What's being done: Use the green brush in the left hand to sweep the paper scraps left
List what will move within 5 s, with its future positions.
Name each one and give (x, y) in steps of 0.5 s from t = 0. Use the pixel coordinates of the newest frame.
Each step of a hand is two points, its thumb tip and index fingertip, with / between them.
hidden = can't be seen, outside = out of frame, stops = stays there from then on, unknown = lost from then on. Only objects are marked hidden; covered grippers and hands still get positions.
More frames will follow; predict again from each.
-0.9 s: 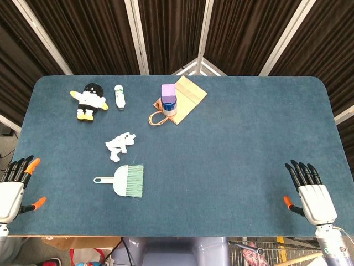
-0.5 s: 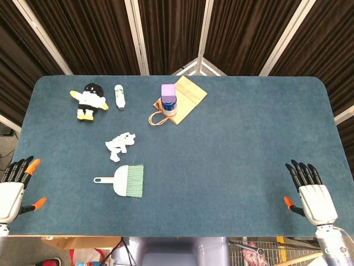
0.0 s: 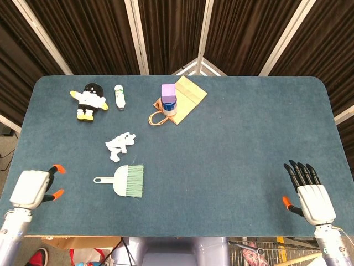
green hand brush: (123, 181) (123, 181) (123, 181) (122, 182) (131, 161) (139, 145) (118, 142) (61, 137) (110, 141) (114, 147) (83, 141)
large white paper scrap: (127, 139) (127, 139) (127, 139) (127, 139) (127, 139) (127, 139) (116, 136) (111, 139) hidden (109, 138) (102, 135)
white paper scrap: (112, 146) (112, 146) (112, 146) (112, 146) (112, 146) hidden (108, 144) (89, 141) (89, 141) hidden hidden
white paper scrap: (121, 147) (121, 147) (121, 147) (121, 147) (121, 147) (121, 147) hidden (92, 155) (92, 155) hidden (92, 154)
small white paper scrap: (114, 157) (114, 157) (114, 157) (114, 157) (114, 157) (114, 157) (114, 157) (106, 164) stops
left robot hand: (63, 190)/(65, 171) (93, 187)/(95, 174) (103, 185)/(105, 173) (102, 183)/(105, 176) (108, 159)/(110, 152) (119, 141)/(121, 135) (101, 142)/(102, 135) (38, 140)/(38, 133) (87, 141)/(88, 134) (93, 147)/(94, 141) (61, 143)/(61, 136)

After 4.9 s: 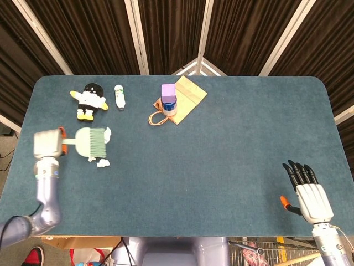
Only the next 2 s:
green hand brush: (86, 142) (71, 134) (79, 147) (80, 155) (59, 143)
large white paper scrap: (104, 136) (92, 133) stops
small white paper scrap: (103, 163) (103, 160) (103, 159) (100, 158) (91, 157)
left robot hand: (65, 145)/(65, 138) (47, 137)/(47, 130) (56, 149)/(57, 141) (57, 155)/(59, 148) (34, 146)/(34, 139)

